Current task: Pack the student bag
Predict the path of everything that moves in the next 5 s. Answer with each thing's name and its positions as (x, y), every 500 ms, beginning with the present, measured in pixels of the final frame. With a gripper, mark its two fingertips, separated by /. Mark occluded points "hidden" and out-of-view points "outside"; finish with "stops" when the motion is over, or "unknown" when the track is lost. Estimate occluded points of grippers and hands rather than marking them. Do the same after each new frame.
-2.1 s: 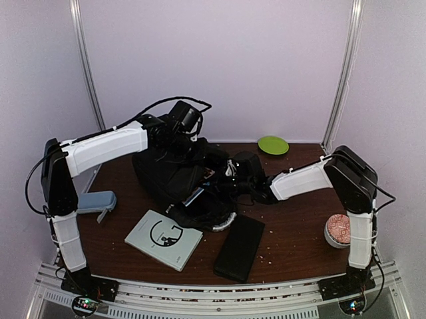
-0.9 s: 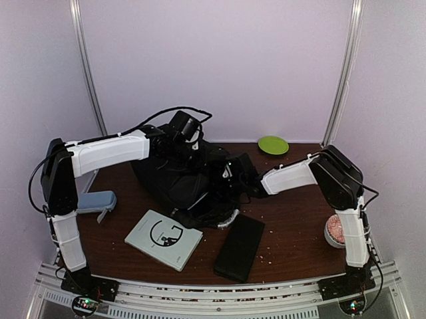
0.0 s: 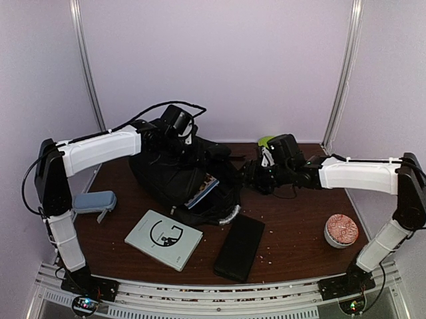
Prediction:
pale book with a large G: (164, 239) (164, 239) (164, 239) (164, 239) (169, 246) (176, 253) (179, 253) (177, 252) (173, 253) (179, 255) (188, 261)
left gripper: (195, 159)/(198, 157) (159, 190)/(159, 182) (141, 221)/(142, 211) (141, 233)/(144, 226) (146, 233)/(150, 226) (157, 233)/(161, 227) (165, 242)/(168, 235) (162, 243)/(166, 235) (157, 247)/(162, 240) (146, 245)/(151, 238) (151, 244)/(156, 237)
right gripper: (238, 170)/(241, 181) (223, 214)/(227, 227) (203, 233)/(207, 243) (193, 233)/(196, 241) (193, 248)/(198, 255) (194, 250)/(199, 257) (191, 249)/(196, 256) (195, 252)/(200, 258) (192, 251)/(197, 257) (197, 250)/(202, 255) (207, 255)/(213, 260)

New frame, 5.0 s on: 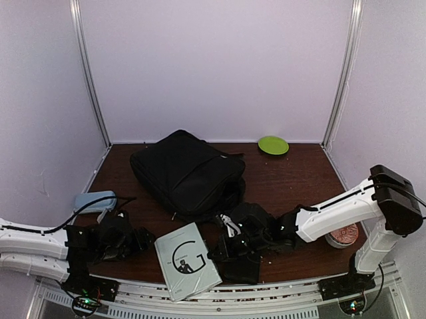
pale book with a large G: (188, 261) (192, 262) (187, 260) (185, 259) (184, 259) (184, 260) (184, 260) (187, 259) (182, 259) (176, 260) (170, 261)
left gripper: (150, 245)/(155, 237) (164, 243)/(170, 236) (164, 234)/(166, 223) (166, 225)/(166, 214) (168, 222)/(171, 211) (169, 221)/(177, 212) (167, 226)/(181, 219) (171, 224)/(177, 216) (164, 233)/(166, 226) (158, 228)/(160, 221) (152, 224)/(154, 216)
right gripper: (207, 255)/(212, 260) (212, 256)/(217, 261) (202, 251)/(207, 256) (195, 249)/(201, 253) (193, 249)/(198, 253) (191, 249)/(197, 253) (190, 249)/(196, 253) (193, 251)/(199, 254) (181, 255)/(188, 257) (171, 256)/(178, 258) (162, 257)/(168, 259)

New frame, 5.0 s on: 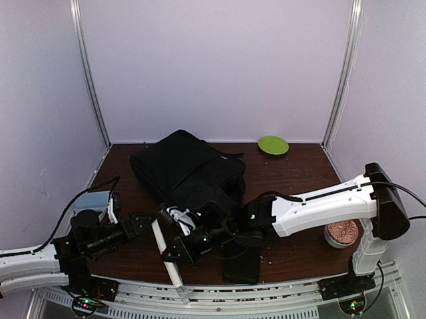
pale book with a large G: (170, 261) (171, 261) (171, 261) (172, 260) (178, 256) (216, 231) (263, 207) (285, 200) (291, 201) (271, 207) (253, 209)
left gripper: (152, 224)/(154, 216) (153, 223)/(157, 215) (154, 223)/(157, 215) (155, 223)/(158, 215) (156, 221)/(157, 211) (153, 199)/(156, 186) (186, 186)/(193, 174) (223, 198)/(231, 188) (234, 202)/(240, 196) (222, 185)/(226, 181) (208, 176)/(212, 172)
right gripper: (162, 257)/(168, 259) (161, 254)/(168, 257) (170, 270)/(177, 272) (173, 280)/(181, 284) (185, 277)/(193, 281) (231, 243)/(237, 245) (276, 219)/(282, 220) (296, 213)/(302, 215) (301, 214)/(306, 216) (282, 219)/(287, 221) (265, 217)/(270, 221)

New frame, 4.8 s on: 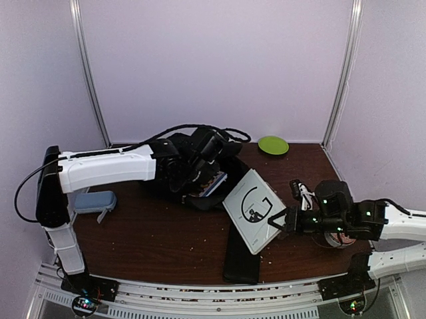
black backpack: (190, 171) (190, 170) (191, 173) (191, 174) (191, 175) (190, 178) (188, 180) stops
blue illustrated book: (205, 181) (206, 180) (206, 183) (205, 187) (202, 190) hidden hidden hidden hidden hidden hidden
pale book with a large G: (255, 211) (250, 207) (257, 204) (255, 200) (231, 200) (213, 199) (206, 196) stops
left gripper: (212, 171)/(216, 168) (204, 181)/(208, 177) (209, 182)/(213, 179) (209, 183)/(213, 179) (202, 183)/(206, 180) (196, 188)/(200, 185) (195, 194)/(199, 190) (197, 196)/(201, 192) stops
right gripper: (268, 221)/(272, 224) (262, 213)/(267, 218) (271, 213)/(275, 218) (266, 209)/(271, 214) (241, 205)/(246, 210) (224, 199)/(227, 204) (216, 193)/(220, 198) (220, 196)/(223, 201) (223, 199)/(227, 205) stops

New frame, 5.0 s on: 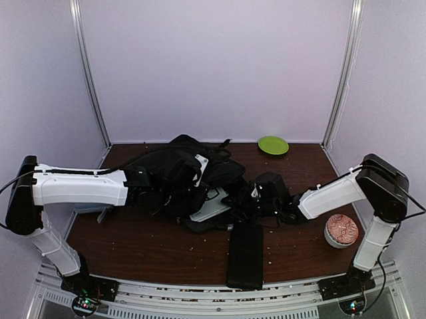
light blue pencil case: (95, 202) (95, 202) (95, 202) (95, 202) (95, 202) (95, 202) (95, 202) (95, 202) (95, 202) (99, 203) (109, 205)
left gripper: (198, 198)/(202, 194) (198, 198)/(202, 194) (198, 199)/(202, 195) (200, 197)/(204, 193) (205, 193)/(211, 188) (190, 196)/(199, 191) (140, 213)/(149, 206) (106, 223)/(117, 216) (105, 221)/(117, 214) (109, 220)/(120, 211) (120, 218)/(127, 208)
right gripper: (222, 200)/(226, 207) (219, 198)/(223, 205) (218, 194)/(222, 201) (226, 191)/(229, 198) (248, 193)/(251, 200) (264, 201)/(268, 207) (267, 203)/(270, 208) (269, 205)/(272, 210) (271, 206)/(274, 210) (273, 203)/(277, 208) (277, 197)/(281, 202)

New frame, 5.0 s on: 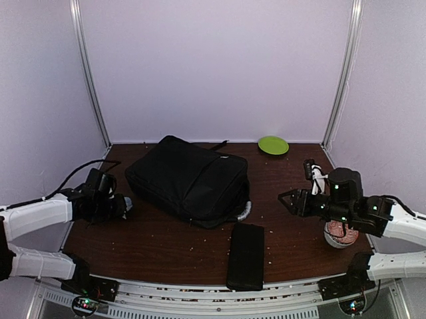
light blue pencil case: (110, 205) (140, 224) (160, 243) (161, 246) (161, 247) (161, 247) (161, 247) (163, 247) (195, 225) (249, 198) (292, 198)
left gripper: (121, 218)/(127, 207) (153, 245)/(158, 232) (180, 272)/(188, 261) (156, 244)/(159, 232) (140, 225)/(141, 212) (137, 219)/(138, 207) (134, 220)/(134, 208) (134, 220)/(135, 208) (140, 204)/(141, 191) (179, 193)/(183, 179) (233, 206)/(244, 193)
right gripper: (278, 196)/(281, 201) (269, 201)/(273, 207) (249, 218)/(254, 225) (211, 243)/(218, 251) (185, 260)/(192, 270) (173, 266)/(180, 276) (167, 262)/(174, 274) (174, 259)/(181, 272) (206, 228)/(212, 239) (261, 196)/(265, 204) (301, 196)/(306, 203)

